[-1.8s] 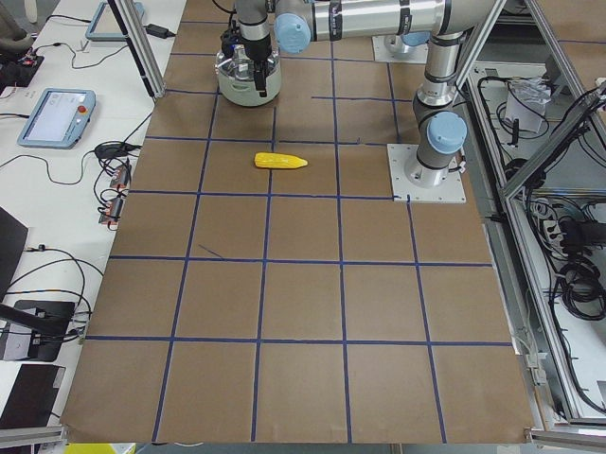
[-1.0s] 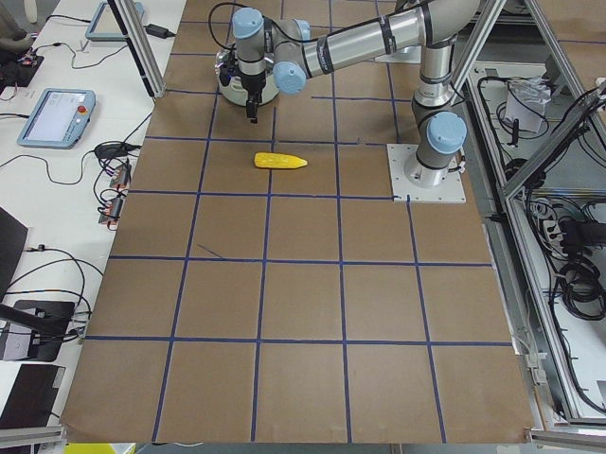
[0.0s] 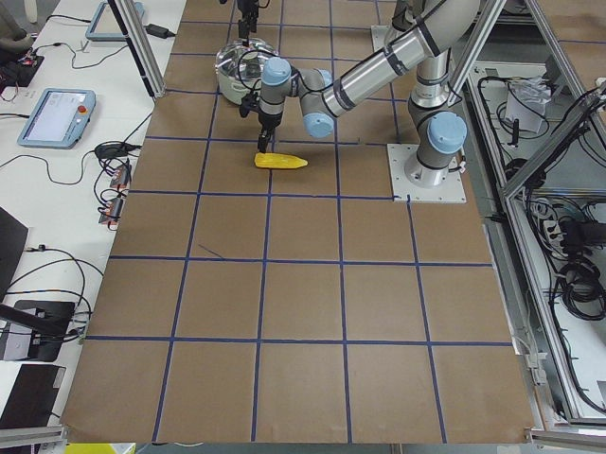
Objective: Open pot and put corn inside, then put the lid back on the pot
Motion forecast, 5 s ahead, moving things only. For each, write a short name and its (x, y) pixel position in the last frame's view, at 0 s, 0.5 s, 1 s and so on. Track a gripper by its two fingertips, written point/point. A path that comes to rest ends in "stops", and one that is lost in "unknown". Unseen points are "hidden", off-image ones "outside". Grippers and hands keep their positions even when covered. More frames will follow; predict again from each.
yellow corn cob: (280, 161) (280, 161) (280, 161) (280, 161) (280, 161) (278, 156) (274, 149) (265, 124) (252, 86) (250, 74) (248, 61)
glass pot lid: (246, 59) (246, 59) (245, 47) (244, 34) (244, 21) (248, 14) (255, 10) hidden hidden hidden hidden
robot's left gripper: (262, 153)/(270, 136) (261, 155)/(269, 137) (262, 164)/(269, 145) (272, 174)/(275, 155) (273, 174)/(275, 155) (272, 168)/(274, 150) (271, 162)/(271, 154) (257, 132)/(257, 128) (239, 80)/(239, 77) (236, 61)/(236, 58) (238, 58)/(237, 55)
robot's right gripper: (246, 51)/(253, 38) (246, 61)/(254, 48) (247, 60)/(251, 53) (244, 52)/(247, 45) (244, 27)/(245, 19) (250, 9)/(250, 1) (256, 8)/(256, 1) stops

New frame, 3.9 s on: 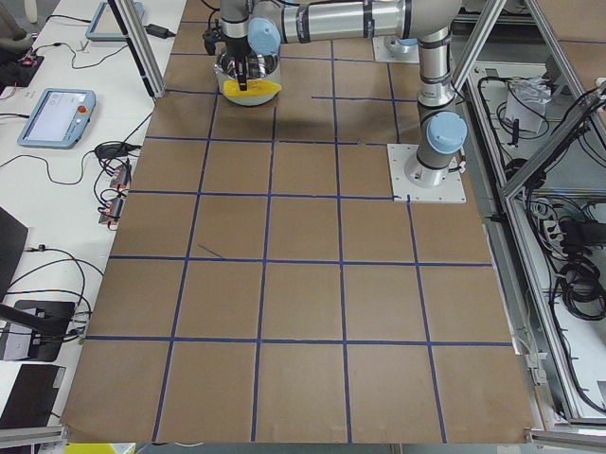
yellow corn cob: (252, 88) (250, 76) (248, 63) (247, 54) (247, 63) (247, 72) stops
glass pot lid: hidden hidden hidden (258, 8) (257, 8) (256, 8) (243, 22) (240, 36) (238, 46) (240, 51) (242, 55)
robot's left gripper: (241, 86)/(241, 83) (236, 62)/(236, 59) (238, 59)/(237, 56) (239, 59)/(238, 56) (239, 62)/(237, 51) (230, 65)/(234, 50) (244, 90)/(248, 73) (262, 105)/(263, 87) (266, 103)/(266, 84) (268, 98)/(268, 80) (270, 99)/(268, 81)
robot's right gripper: (258, 12)/(258, 5) (258, 11)/(258, 4) (258, 10)/(258, 4) (258, 10)/(258, 4) (258, 10)/(258, 3) (257, 6)/outside (255, 7)/outside (246, 33)/(246, 26) (241, 50)/(243, 42) (244, 56)/(246, 48) (245, 58)/(247, 50)

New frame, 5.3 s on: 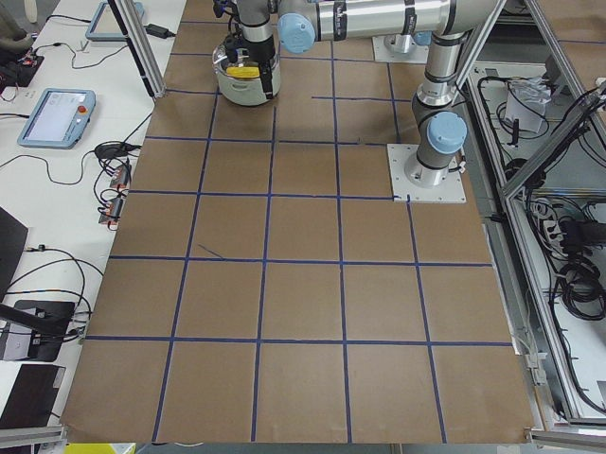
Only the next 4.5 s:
robot's right gripper: (246, 58)/(248, 51) (247, 59)/(249, 51) (248, 58)/(250, 50) (247, 58)/(249, 50) (247, 59)/(250, 48) (244, 49)/(248, 36) (262, 17)/(263, 4) outside outside outside

